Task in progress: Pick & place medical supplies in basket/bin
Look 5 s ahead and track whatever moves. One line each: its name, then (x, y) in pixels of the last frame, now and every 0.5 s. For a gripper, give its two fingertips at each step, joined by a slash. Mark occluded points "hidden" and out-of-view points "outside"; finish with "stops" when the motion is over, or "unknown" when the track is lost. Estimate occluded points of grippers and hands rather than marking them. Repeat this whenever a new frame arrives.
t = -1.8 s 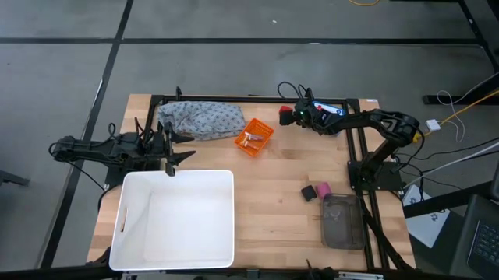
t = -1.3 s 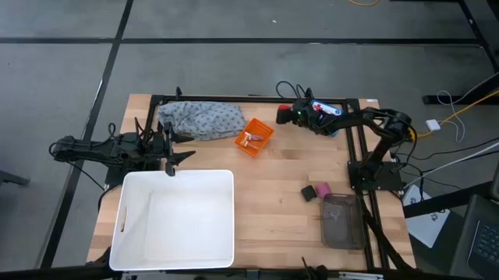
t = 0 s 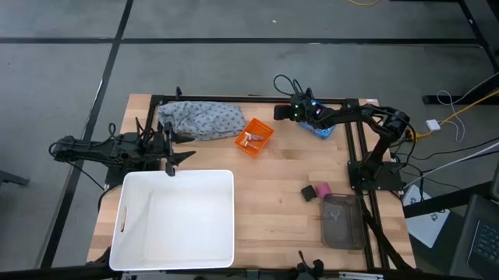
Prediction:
red bandage roll: (281, 110) (273, 107) (268, 134) (293, 160) (319, 186) (344, 212) (343, 214) (343, 215) hidden hidden (341, 213)
robot's right gripper: (281, 109)/(282, 109) (272, 107)/(273, 107) (270, 135)/(271, 135) (292, 184)/(292, 184) (333, 222)/(333, 222) (341, 209)/(342, 208) (338, 210)/(343, 208) (327, 222)/(335, 216) (294, 218)/(295, 211) (295, 196)/(301, 192) (299, 198)/(308, 193)

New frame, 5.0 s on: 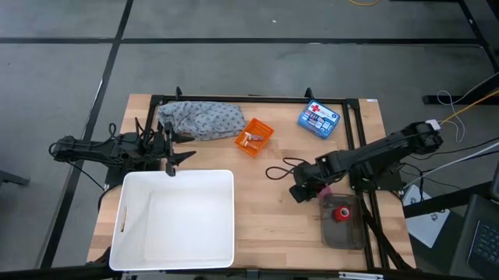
black bandage roll: (309, 193) (308, 194) (296, 198) (293, 199) (290, 202) (288, 204) hidden hidden (318, 206) (324, 208) (327, 208)
robot's right gripper: (299, 198)/(308, 193) (293, 194)/(302, 189) (301, 190)/(311, 184) (294, 201)/(302, 194) (287, 202)/(295, 196) (282, 209)/(290, 203) (269, 204)/(275, 199) (289, 200)/(296, 193) (317, 214)/(326, 211) (319, 211)/(328, 207) (326, 210)/(335, 206)

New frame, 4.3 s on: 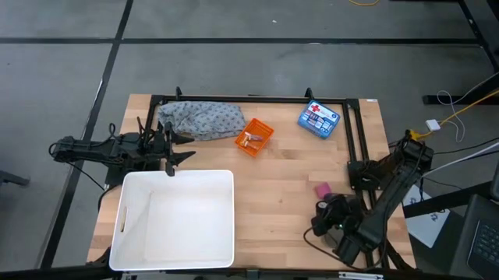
black bandage roll: (322, 208) (326, 208) (329, 208) hidden hidden hidden (325, 224) hidden hidden (325, 224) (326, 225)
grey translucent bin: (343, 222) (343, 222) (343, 222) (341, 225) (340, 228) stops
robot's right gripper: (318, 212)/(326, 208) (325, 210)/(334, 206) (324, 211)/(332, 207) (322, 218)/(332, 213) (319, 220)/(331, 213) (321, 221)/(334, 214) (320, 218)/(332, 209) (305, 192)/(316, 181) (318, 180)/(323, 176) (338, 181)/(338, 181) (332, 188)/(332, 188)

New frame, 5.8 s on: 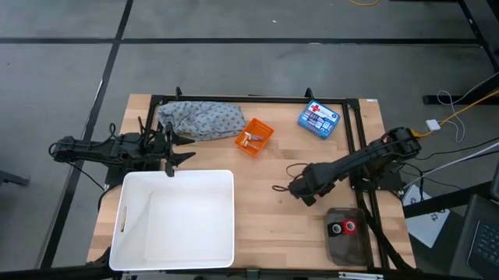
pink bandage roll: hidden hidden hidden (284, 192) (283, 191) (281, 190) (280, 187) (283, 181) hidden hidden (344, 245)
robot's right gripper: (323, 189)/(323, 189) (294, 180)/(295, 179) (286, 194)/(291, 183) (282, 201)/(286, 191) (286, 197)/(289, 188) (283, 193)/(286, 185) (283, 185)/(283, 184) (285, 179)/(285, 178) (309, 196)/(310, 195) (340, 226)/(340, 225) (350, 246)/(350, 245)

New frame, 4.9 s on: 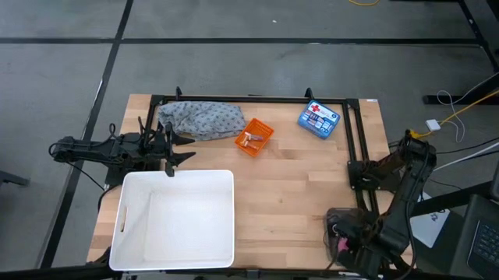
robot's left gripper: (196, 142)/(196, 153) (196, 142)/(196, 153) (196, 142)/(196, 153) (196, 142)/(196, 154) (195, 141)/(196, 153) (195, 139)/(196, 151) (195, 153)/(193, 165) (172, 174)/(162, 186) (159, 177)/(147, 189) (168, 167)/(158, 180) (157, 154)/(150, 169)
robot's right gripper: (351, 243)/(352, 242) (349, 243)/(349, 242) (345, 242)/(345, 241) (343, 246)/(349, 238) (347, 248)/(353, 240) (324, 241)/(328, 235) (312, 246)/(310, 235) (318, 265)/(312, 252) (309, 255)/(304, 242) (285, 215)/(283, 204) (268, 176)/(270, 165)

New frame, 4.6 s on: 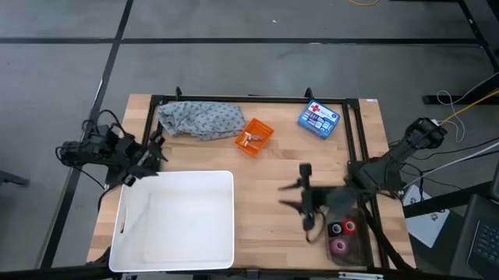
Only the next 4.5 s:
robot's left gripper: (167, 162)/(158, 175) (156, 149)/(151, 164) (159, 150)/(153, 165) (163, 147)/(157, 160) (184, 127)/(187, 139) (213, 117)/(219, 128) (221, 114)/(227, 127) (224, 118)/(228, 130) (223, 126)/(226, 138) (222, 133)/(224, 145)
robot's right gripper: (280, 202)/(279, 191) (268, 172)/(269, 161) (262, 156)/(263, 146) (263, 145)/(265, 135) (265, 136)/(268, 127) (278, 115)/(281, 107) (282, 117)/(285, 108) (258, 114)/(262, 105) (254, 121)/(257, 110) (254, 121)/(257, 111)

